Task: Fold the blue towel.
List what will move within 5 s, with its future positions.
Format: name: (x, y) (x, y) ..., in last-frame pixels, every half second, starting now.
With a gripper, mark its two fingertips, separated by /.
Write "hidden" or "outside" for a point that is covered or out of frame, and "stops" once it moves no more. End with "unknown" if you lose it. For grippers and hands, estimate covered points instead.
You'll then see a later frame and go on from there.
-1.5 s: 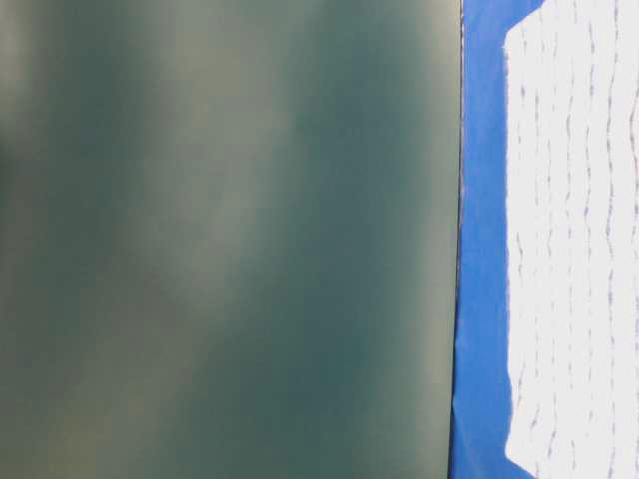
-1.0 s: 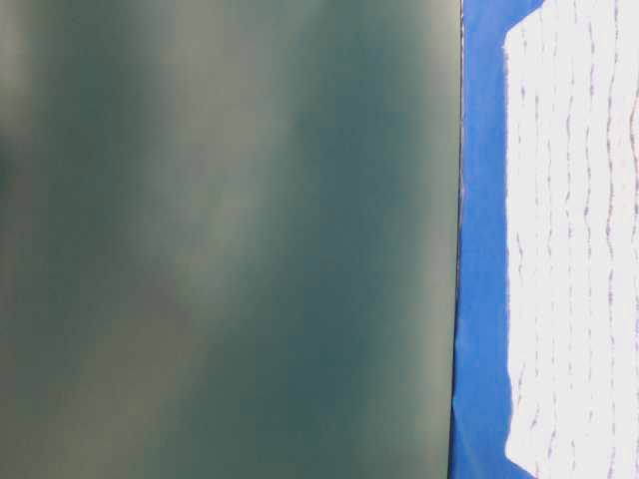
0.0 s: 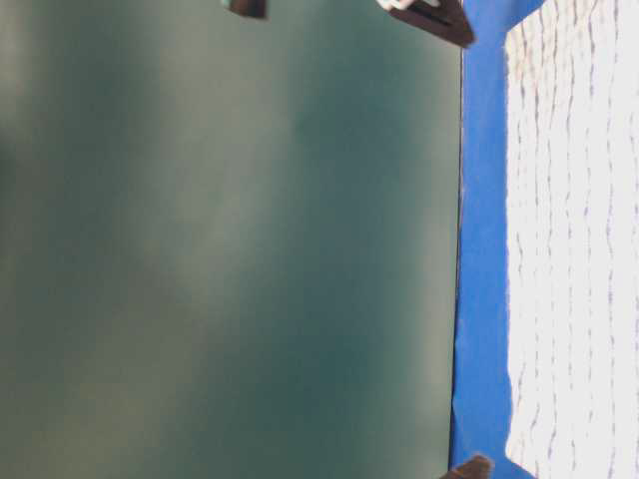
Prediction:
white towel with blue stripes: (584, 242) (583, 244) (582, 245) (588, 245) (596, 244) (604, 243) (612, 242) stops
left gripper: (487, 462)/(479, 457) (498, 452)/(491, 446) (508, 442)/(502, 435) outside outside outside outside outside outside outside outside
right gripper: (468, 44)/(472, 39) (490, 48)/(494, 43) (512, 51)/(516, 46) outside outside outside outside outside outside outside outside

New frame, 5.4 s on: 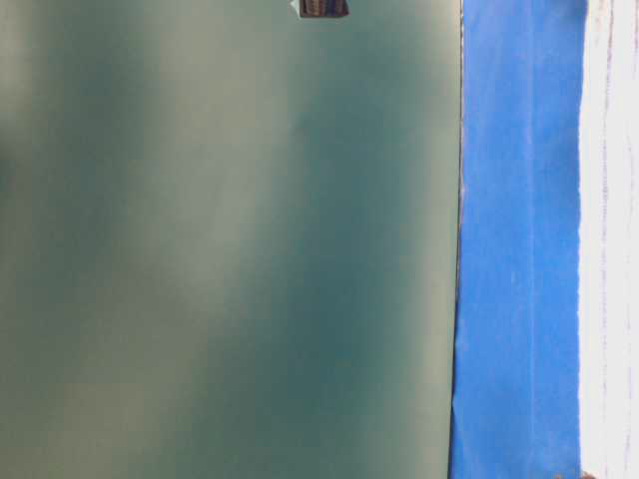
white towel with blue stripes: (615, 242) (599, 242) (584, 242) (562, 237) (532, 244) (510, 199) (496, 117) (482, 36) (510, 71) (547, 133) (575, 176)
left gripper: (589, 476)/(558, 476) outside outside (428, 459)/(421, 451) (415, 375)/(407, 362) (412, 253)/(403, 240) (420, 137)/(411, 130) (428, 22)/(420, 21) (480, 60)/(469, 57) (542, 134)/(528, 127) (589, 186)/(542, 188)
right gripper: outside outside outside outside (361, 77)/(366, 72) outside outside outside outside outside (395, 225)/(400, 220)

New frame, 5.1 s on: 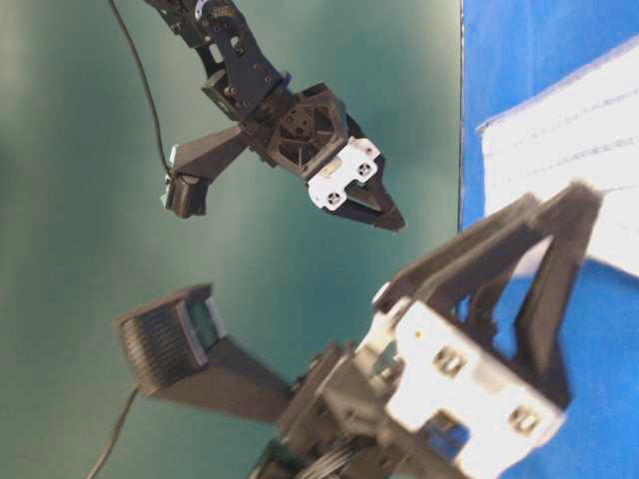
white towel with blue stripes: (577, 180) (577, 180) (577, 180) (577, 180) (577, 180) (577, 180) (577, 180) (564, 185) (560, 186) (568, 184) (594, 176)
left gripper: (593, 190)/(533, 198) (436, 316)/(416, 306) (375, 361)/(364, 354) (407, 290)/(401, 285) (441, 261)/(437, 257) (476, 258)/(472, 252) (496, 255)/(492, 250) (461, 253)/(456, 248) (461, 255)/(456, 249) (501, 265)/(495, 259) (579, 276)/(569, 267)
right gripper: (397, 230)/(402, 225) (350, 168)/(356, 163) (320, 92)/(331, 85) (390, 123)/(396, 118) (438, 139)/(443, 134) (473, 146)/(478, 140) (493, 150)/(498, 144) (466, 148)/(471, 143) (452, 137)/(457, 132) (482, 108)/(488, 102) (556, 73)/(565, 63)

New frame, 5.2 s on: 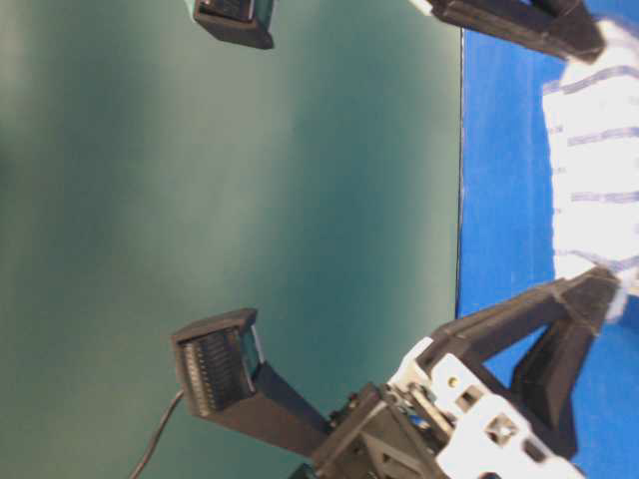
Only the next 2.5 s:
left gripper: (615, 279)/(603, 268) (637, 298)/(629, 286) (637, 332)/(637, 306) (477, 415)/(451, 388) outside outside
right gripper: (591, 59)/(601, 48) (632, 60)/(637, 48) (602, 62)/(637, 42) outside outside outside

